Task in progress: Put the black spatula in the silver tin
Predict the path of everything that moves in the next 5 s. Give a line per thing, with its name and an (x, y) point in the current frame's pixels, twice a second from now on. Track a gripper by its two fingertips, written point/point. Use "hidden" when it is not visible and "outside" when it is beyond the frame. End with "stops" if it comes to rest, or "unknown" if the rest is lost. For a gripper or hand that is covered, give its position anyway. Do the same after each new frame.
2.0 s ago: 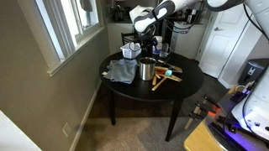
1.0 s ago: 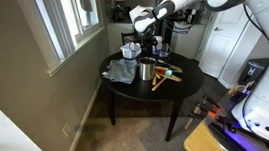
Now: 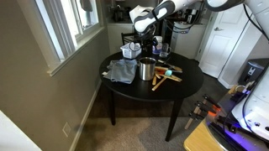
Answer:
gripper: (156, 50)/(147, 51) (156, 50)/(147, 51) (155, 49)/(146, 51) (150, 48)/(141, 47) (155, 47)/(146, 46) (162, 50)/(153, 49) (161, 50)/(153, 49) (161, 50)/(153, 49) (161, 51)/(154, 49) (163, 56)/(156, 53) (163, 64)/(157, 60)

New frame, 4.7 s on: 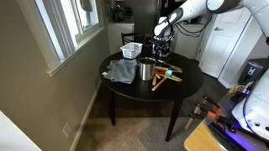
gripper: (163, 58)/(156, 55) (162, 65)/(157, 62) (161, 67)/(156, 63) (160, 67)/(156, 64) (158, 63)/(157, 62) (158, 56)/(157, 55) (160, 58)/(157, 56) (162, 63)/(157, 59) (163, 65)/(159, 62) (162, 66)/(160, 65) (161, 64)/(161, 63)

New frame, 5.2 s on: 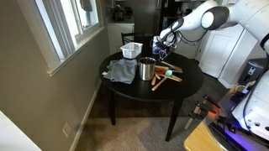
black spatula: (159, 60) (161, 54) (161, 53) (161, 54) (161, 52) (161, 51) (161, 53) (166, 55) (172, 56) (176, 57) (175, 55)
wooden spoon: (158, 66) (153, 60) (160, 61) (161, 62) (160, 61) (162, 65) (162, 65) (163, 66) stops
gripper: (161, 61)/(161, 61) (163, 53)/(162, 52) (166, 51)/(165, 50) (167, 50)/(166, 49) (167, 46)/(166, 45) (167, 43)/(167, 42) (167, 47)/(166, 46) (169, 50)/(168, 50) (174, 52)/(173, 51) (179, 52)/(178, 52) (179, 53)/(178, 53)

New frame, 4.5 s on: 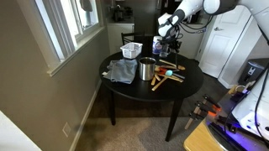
black spatula: (176, 57) (176, 55) (175, 53) (174, 52) (169, 50) (165, 49) (160, 47) (156, 41) (152, 41) (151, 47) (151, 51)
gripper: (179, 52)/(178, 52) (179, 53)/(178, 53) (178, 52)/(177, 53) (178, 50)/(177, 50) (175, 46)/(174, 46) (168, 42)/(168, 42) (162, 44)/(161, 44) (157, 37)/(156, 37) (155, 37)/(154, 36) (153, 41)/(152, 41) (152, 46)/(151, 45)

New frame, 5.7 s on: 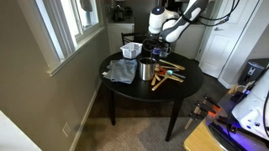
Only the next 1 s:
black spatula: (151, 56) (148, 58) (144, 59)

